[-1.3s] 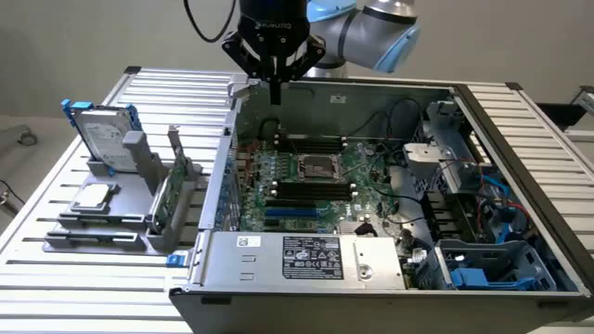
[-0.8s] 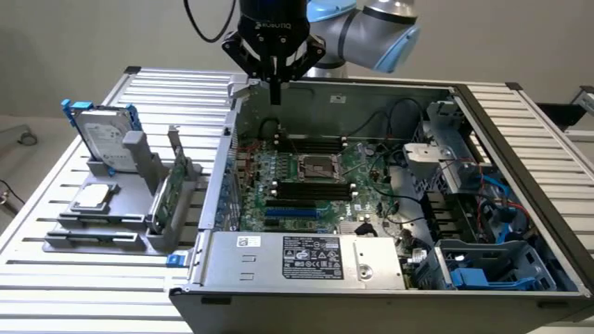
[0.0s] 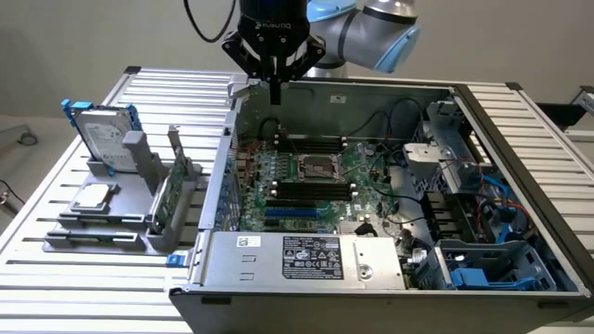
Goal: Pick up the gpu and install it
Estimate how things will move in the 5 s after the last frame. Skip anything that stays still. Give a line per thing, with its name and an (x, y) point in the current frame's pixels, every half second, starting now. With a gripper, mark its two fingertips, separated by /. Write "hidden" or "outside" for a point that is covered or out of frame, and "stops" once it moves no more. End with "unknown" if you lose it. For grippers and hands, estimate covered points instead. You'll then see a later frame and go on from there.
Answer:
gripper: (275, 100)/(275, 100) (269, 97)/(269, 97) (258, 92)/(258, 92) (244, 88)/(244, 88) (230, 84)/(229, 84) (216, 83)/(216, 83) (205, 81)/(205, 81) (195, 78)/(194, 78) (183, 77)/(182, 77) (172, 77)/(171, 77) (164, 79)/(163, 79)

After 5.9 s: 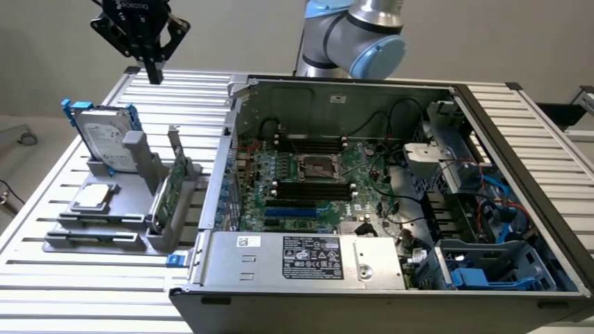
gripper: (156, 83)/(156, 83) (152, 88)/(152, 88) (149, 94)/(149, 94) (147, 100)/(147, 100) (146, 104)/(146, 104) (146, 109)/(146, 108) (146, 113)/(145, 113) (145, 119)/(144, 119) stops

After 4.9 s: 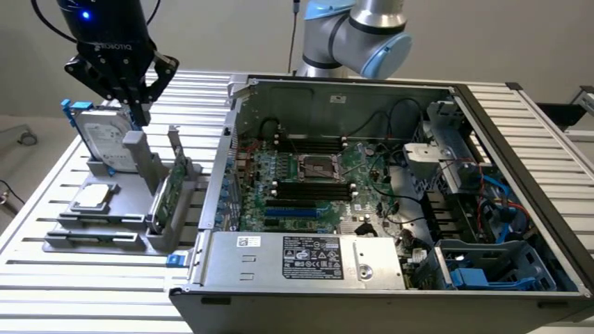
gripper: (145, 124)/(144, 124) (145, 124)/(144, 124) (151, 124)/(139, 124) (157, 124)/(133, 124) (158, 130)/(135, 129) (158, 135)/(136, 134) (159, 140)/(137, 138) (160, 144)/(138, 143) (162, 149)/(140, 147) (164, 153)/(142, 152) (165, 157)/(144, 156)

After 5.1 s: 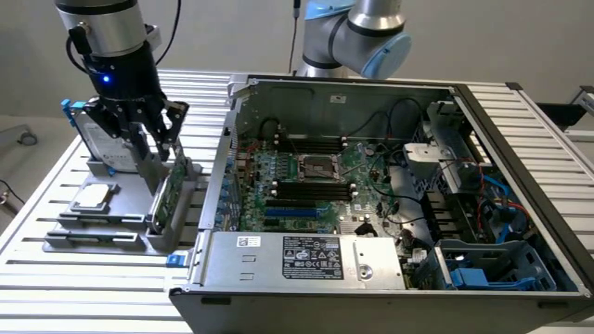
gripper: (165, 158)/(145, 157) (167, 162)/(146, 161) (168, 168)/(147, 167) (169, 174)/(148, 173) (171, 178)/(151, 177) (173, 182)/(153, 181) (174, 185)/(154, 184) stops

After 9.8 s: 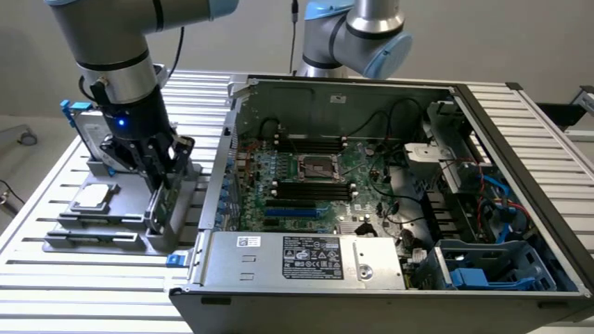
green graphics card: (167, 188) (166, 186) (163, 181) (161, 174) (158, 165) (156, 156) (154, 147) (154, 138) (162, 129) (172, 121) (180, 118)
gripper: (169, 186)/(159, 186) (168, 184)/(159, 183) (167, 179)/(157, 179) (163, 170)/(153, 170) (159, 160)/(148, 159) (156, 149)/(145, 149) (155, 137)/(144, 137) (157, 125)/(145, 125) (166, 114)/(153, 113) (177, 103)/(164, 103) (192, 100)/(179, 99)

